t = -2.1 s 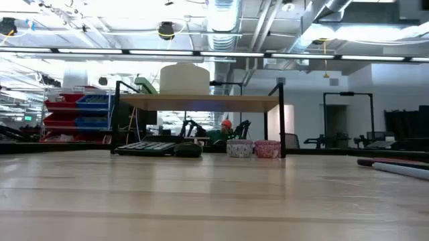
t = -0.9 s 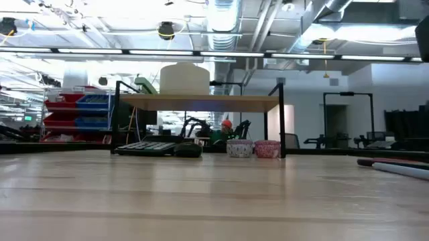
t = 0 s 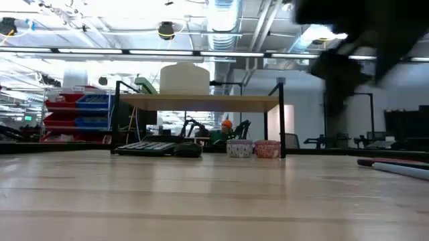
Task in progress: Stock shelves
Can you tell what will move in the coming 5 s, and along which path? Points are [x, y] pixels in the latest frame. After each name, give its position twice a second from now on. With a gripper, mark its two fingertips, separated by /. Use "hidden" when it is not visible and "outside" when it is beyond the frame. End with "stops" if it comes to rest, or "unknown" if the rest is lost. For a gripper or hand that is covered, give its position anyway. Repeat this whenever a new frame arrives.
cream ribbed organizer with gold feet: [185, 80] [185, 80] [185, 80] [185, 80] [187, 79] [193, 77] [192, 64] [180, 30] [170, 60] [208, 91] [188, 115]
right gripper: [331, 116]/[339, 110] [200, 21]/[206, 41] [193, 38]/[199, 48] [189, 58]/[195, 59] [192, 72]/[198, 69] [196, 74]/[201, 72] [192, 60]/[197, 57] [177, 15]/[184, 14] [144, 35]/[154, 36] [174, 78]/[182, 79] [162, 96]/[176, 94]

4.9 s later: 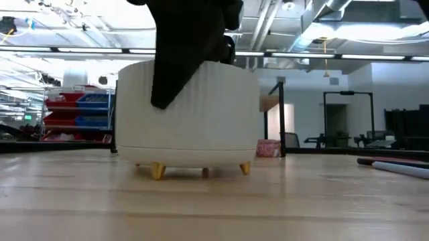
left gripper: outside outside outside outside [143, 62]/[153, 60] [136, 72]/[156, 70] [137, 80]/[158, 76] [140, 84]/[155, 82] [143, 87]/[153, 86] [143, 86]/[153, 85] [140, 73]/[151, 71]
right gripper: [158, 107]/[167, 106] [176, 52]/[212, 45] [225, 23]/[256, 3] [273, 28]/[286, 11] [298, 27]/[304, 19] [287, 21]/[296, 13] stops

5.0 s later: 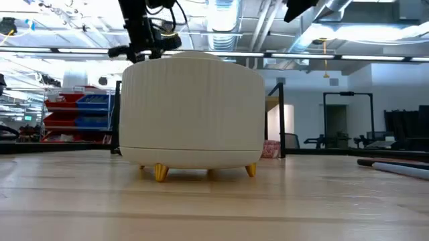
mint green stapler: hidden hidden [135, 31] [122, 33] [101, 40] [85, 58] [64, 94] [40, 120] [19, 141] [15, 141] [15, 141]
left gripper: [140, 73]/[151, 71] [131, 53]/[146, 55] [121, 34]/[141, 38] [104, 29]/[126, 35] [84, 37]/[106, 42] [65, 58]/[88, 61] [42, 94]/[64, 98] [20, 124]/[40, 127] [2, 149]/[21, 151] [0, 151]/[16, 155] [0, 142]/[18, 146]

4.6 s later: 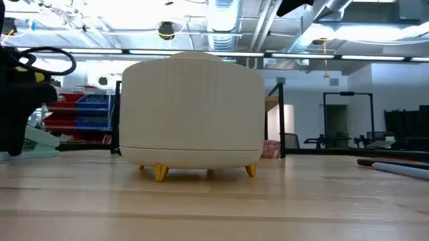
left gripper: [0, 151]/[15, 155] [0, 140]/[19, 144] [15, 119]/[36, 118] [52, 83]/[71, 73] [87, 50]/[102, 31] [91, 47]/[100, 27] [84, 49]/[87, 28] [79, 51]/[76, 28] stops
right gripper: [279, 17]/[288, 9] [279, 17]/[288, 9] [273, 30]/[284, 25] [258, 63]/[273, 65] [243, 88]/[263, 95] [229, 116]/[254, 120] [222, 136]/[253, 138] [221, 139]/[253, 140] [221, 139]/[252, 141] [222, 141]/[252, 143] [222, 145]/[253, 146]

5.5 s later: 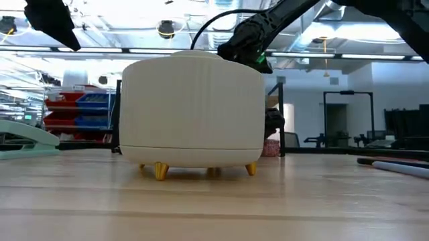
clear tub of pastel clips: hidden hidden hidden hidden [259, 143] [307, 62] hidden hidden hidden hidden hidden
right gripper: [223, 149]/[254, 149] [225, 149]/[253, 150] [226, 149]/[253, 150] [227, 148]/[255, 149] [242, 147]/[276, 149] [287, 68]/[326, 70] outside outside outside outside outside

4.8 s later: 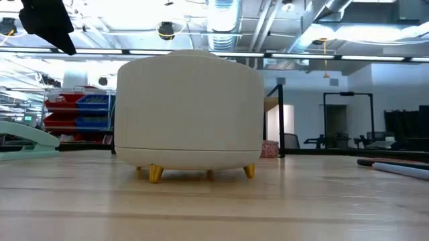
left gripper: [74, 54]/[72, 31] [74, 54]/[72, 31] [74, 54]/[73, 31] [74, 54]/[73, 31] [74, 54]/[72, 30] [74, 54]/[71, 31] [71, 54]/[67, 34] [66, 55]/[59, 40] [63, 56]/[58, 44] [63, 56]/[58, 44] [58, 52]/[66, 49]
right gripper: outside outside outside [244, 127]/[266, 130] [236, 127]/[260, 130] [231, 125]/[257, 128] [232, 129]/[258, 132] [235, 137]/[260, 139] [233, 140]/[257, 143] [243, 127]/[259, 131] [310, 114]/[314, 116]

